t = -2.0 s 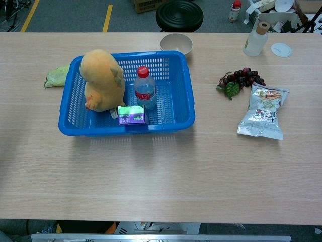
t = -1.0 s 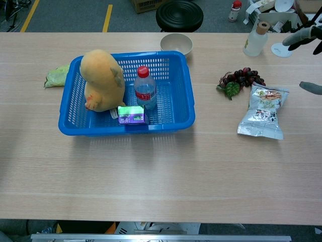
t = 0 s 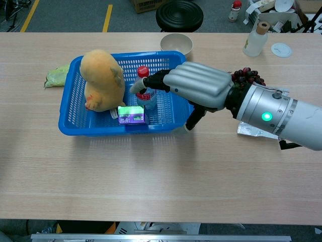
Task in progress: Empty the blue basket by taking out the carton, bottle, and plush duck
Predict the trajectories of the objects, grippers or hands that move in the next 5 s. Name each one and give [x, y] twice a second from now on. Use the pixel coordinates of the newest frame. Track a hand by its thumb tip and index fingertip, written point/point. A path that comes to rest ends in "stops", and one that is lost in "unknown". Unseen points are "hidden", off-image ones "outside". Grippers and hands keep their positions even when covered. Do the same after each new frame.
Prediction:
purple and green carton: [133, 117] [132, 115] [137, 107] [175, 66] [233, 47] [231, 65] [220, 99] [214, 126] stops
right robot hand: [185, 129]/[130, 91] [132, 125]/[114, 117] [130, 109]/[121, 105] [169, 57]/[160, 53] [230, 34]/[222, 29] [229, 58]/[221, 50] [226, 82]/[201, 28] [211, 82]/[186, 26] [177, 89]/[151, 52] [159, 94]/[136, 64] [152, 99]/[133, 71]

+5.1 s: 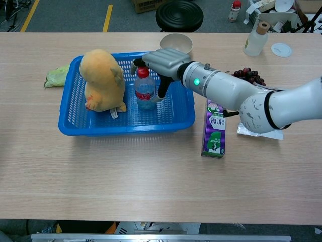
clear bottle with red cap: [145, 89] [147, 84] [169, 53] [223, 36] [221, 68] [203, 71] [195, 69] stops
yellow plush duck: [103, 82] [103, 82] [103, 82] [103, 82] [103, 82] [103, 82] [103, 82] [103, 82] [103, 82] [105, 83] [108, 86]
right robot hand: [151, 100]/[132, 73] [150, 87]/[138, 71] [173, 58]/[160, 37] [231, 40]/[218, 16] [230, 72]/[219, 49] [229, 70]/[217, 31] [258, 47]/[252, 2] outside outside outside outside
left robot hand: outside outside outside outside outside outside outside [36, 84]/[44, 32] [61, 82]/[75, 34] [88, 81]/[104, 44] [107, 82]/[118, 59]

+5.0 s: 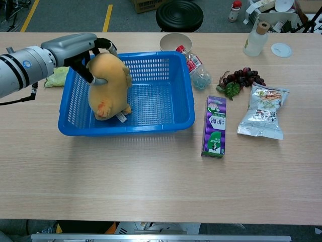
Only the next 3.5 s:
yellow plush duck: [108, 86] [93, 74] [42, 36] [20, 62] [29, 83] [39, 91] stops
left robot hand: [107, 82]/[118, 59] [91, 62]/[94, 38] [34, 25]/[33, 0] [15, 54]/[16, 27] [21, 74]/[25, 40] [18, 71]/[22, 27] [3, 61]/[4, 15] outside

